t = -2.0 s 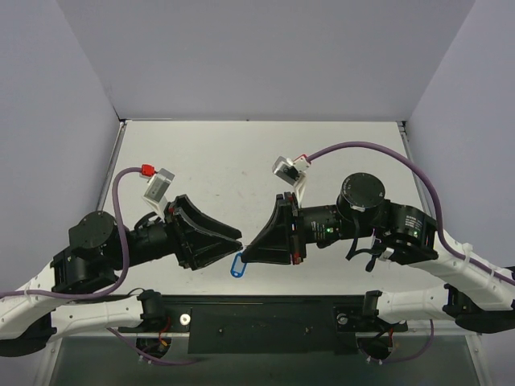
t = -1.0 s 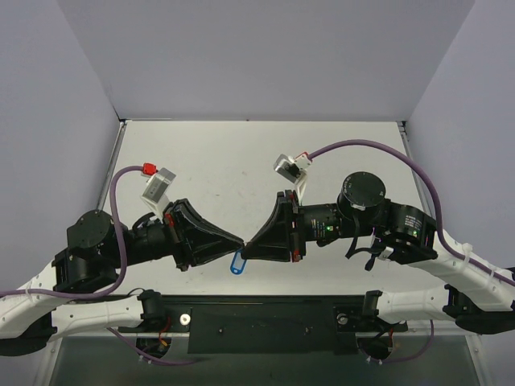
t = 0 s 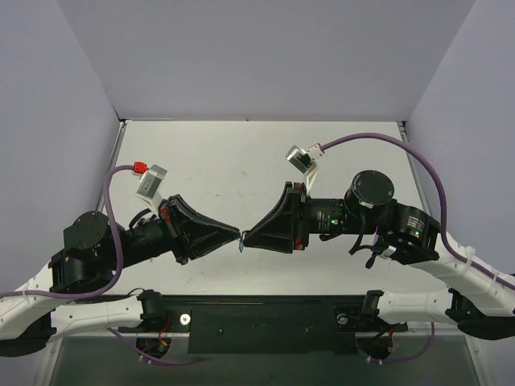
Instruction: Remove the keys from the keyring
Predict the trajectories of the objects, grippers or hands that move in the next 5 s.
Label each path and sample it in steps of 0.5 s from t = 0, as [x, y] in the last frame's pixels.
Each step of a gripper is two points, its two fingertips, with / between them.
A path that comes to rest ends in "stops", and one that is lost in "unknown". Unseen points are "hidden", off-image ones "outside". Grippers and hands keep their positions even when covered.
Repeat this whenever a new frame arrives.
blue key tag: [241, 244] [242, 248] [242, 254] [244, 257] [245, 258] [242, 243] [239, 240] [236, 240] [243, 240] stops
silver key: [249, 236] [250, 241] [252, 249] [254, 252] [254, 252] [251, 239] [249, 236] [246, 234] hidden hidden hidden
thin metal keyring: [242, 235] [242, 236] [244, 245] [245, 248] [245, 248] [241, 234] [238, 229] [237, 231] stops
robot's left gripper: [240, 231]/[240, 231] [241, 232]/[241, 232] [241, 240]/[241, 240] [242, 248]/[242, 248] [220, 232]/[220, 241] [228, 226]/[227, 232] [228, 223]/[225, 229] [235, 227]/[234, 230] stops
robot's right gripper: [244, 240]/[245, 235] [244, 235]/[245, 233] [245, 243]/[246, 241] [249, 254]/[250, 252] [248, 247]/[249, 245] [245, 232]/[246, 230] [243, 228]/[243, 227] [239, 227]/[239, 226] [238, 228]/[238, 226] stops

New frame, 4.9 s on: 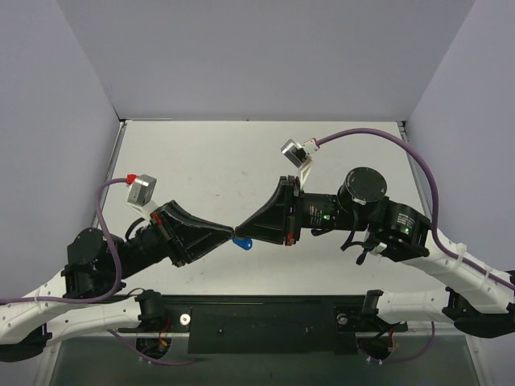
blue key tag: [242, 242] [237, 243] [231, 244] [234, 244] [233, 246] [234, 244] [234, 248] [236, 254] [238, 263] [240, 273] [240, 274]
silver key: hidden hidden [242, 240] [242, 240] [242, 240] [242, 240] [243, 244] [244, 250] [247, 257] [253, 268] [257, 275]
thin metal keyring: [234, 232] [234, 233] [233, 235] [234, 235] [234, 235] [234, 234] [234, 237] [235, 244] [237, 252] [240, 262] [241, 269]
robot's left gripper: [234, 230]/[234, 231] [234, 228]/[234, 231] [233, 228]/[233, 231] [230, 227]/[230, 230] [231, 227]/[231, 230] [234, 230]/[234, 230] [232, 232]/[232, 232] [236, 240]/[236, 240] [236, 251]/[236, 251] [239, 262]/[239, 262] [242, 267]/[242, 267]
robot's right gripper: [236, 231]/[237, 229] [236, 233]/[236, 231] [236, 234]/[236, 232] [236, 235]/[237, 234] [236, 235]/[237, 234] [236, 235]/[237, 233] [236, 236]/[237, 234] [239, 242]/[239, 241] [238, 252]/[239, 251] [240, 265]/[240, 263] [242, 271]/[242, 269]

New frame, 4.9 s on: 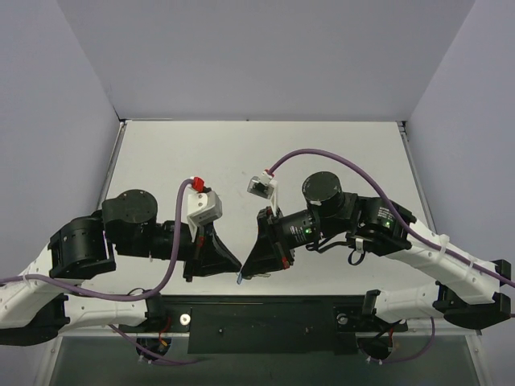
blue key tag: [240, 277] [242, 265] [244, 252] [245, 241] [244, 227] [244, 226] [245, 228] [246, 229] [243, 235] [240, 242] [238, 243]
silver key: [257, 275] hidden hidden hidden [253, 216] [253, 216] [253, 216] [253, 216] [251, 223] [248, 230] [247, 230]
thin metal keyring: [241, 269] hidden hidden [244, 230] [244, 217] [244, 215] [244, 215] [245, 216] [243, 223] [240, 231] [238, 232]
robot's left gripper: [242, 267]/[242, 267] [242, 264]/[242, 264] [243, 241]/[243, 241] [246, 227]/[246, 227] [242, 214]/[242, 214] [243, 213]/[243, 213] [242, 213]/[242, 213] [243, 214]/[243, 214] [245, 226]/[245, 226] [240, 231]/[242, 235] [211, 216]/[218, 229]
robot's right gripper: [241, 271]/[242, 269] [241, 268]/[242, 266] [235, 246]/[241, 236] [248, 225]/[251, 216] [246, 222]/[248, 216] [247, 219]/[248, 215] [250, 216]/[251, 214] [251, 216]/[251, 215] [250, 227]/[251, 226] [245, 235]/[246, 234] [243, 232]/[244, 231]

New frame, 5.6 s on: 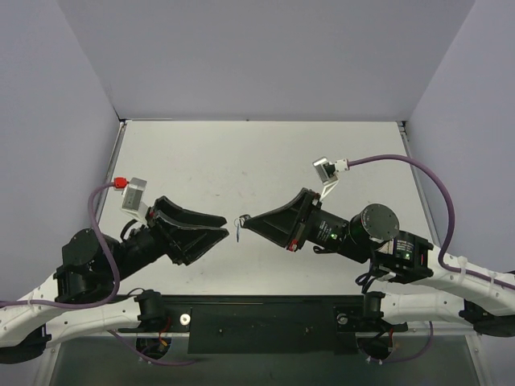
blue key tag: [238, 233] [240, 228] [240, 226] [239, 228] [240, 224] [242, 217] [243, 221] [238, 228] [238, 233] hidden hidden
silver key: [249, 221] [249, 218] [249, 216] [249, 217] [249, 217] [250, 216] [253, 220] [250, 228] [250, 233] [252, 234] [262, 232]
thin metal keyring: [238, 222] [239, 218] [239, 216] [240, 216] [241, 216] [242, 216] [246, 220] [242, 228] [242, 233] [245, 234] hidden
robot's left gripper: [225, 219]/[228, 229] [224, 212]/[224, 221] [231, 214]/[231, 222] [236, 213]/[236, 220] [239, 217]/[239, 217] [240, 216]/[240, 216] [244, 221]/[244, 221] [241, 230]/[241, 230] [240, 238]/[240, 238] [245, 237]/[245, 237] [247, 224]/[247, 224]
robot's right gripper: [245, 221]/[245, 221] [246, 217]/[247, 217] [246, 216]/[247, 215] [245, 217]/[246, 217] [245, 217]/[245, 216] [245, 216]/[246, 215] [248, 220]/[249, 219] [246, 227]/[247, 226] [242, 235]/[243, 234] [246, 237]/[247, 236] [251, 232]/[252, 231]

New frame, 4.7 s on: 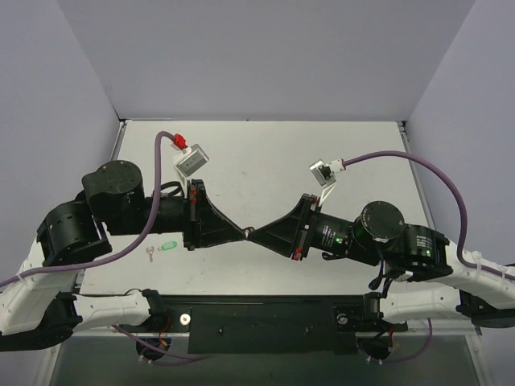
silver key: [253, 233] [268, 231] hidden hidden [267, 220] [249, 222] [239, 224] stops
robot's left gripper: [246, 235]/[246, 235] [240, 219]/[240, 219] [211, 233]/[211, 233] [192, 234]/[192, 234] [184, 226]/[184, 226] [182, 226]/[182, 226] [198, 230]/[198, 230] [236, 220]/[236, 220] [240, 196]/[261, 196] [213, 194]/[236, 196] [176, 221]/[199, 224]
robot's right gripper: [246, 236]/[247, 235] [258, 233]/[261, 233] [289, 238]/[292, 238] [286, 220]/[289, 221] [271, 201]/[279, 203] [271, 200]/[296, 206] [299, 238]/[324, 242] [303, 252]/[330, 257] [310, 251]/[337, 257] [312, 250]/[338, 255] [309, 234]/[335, 238]

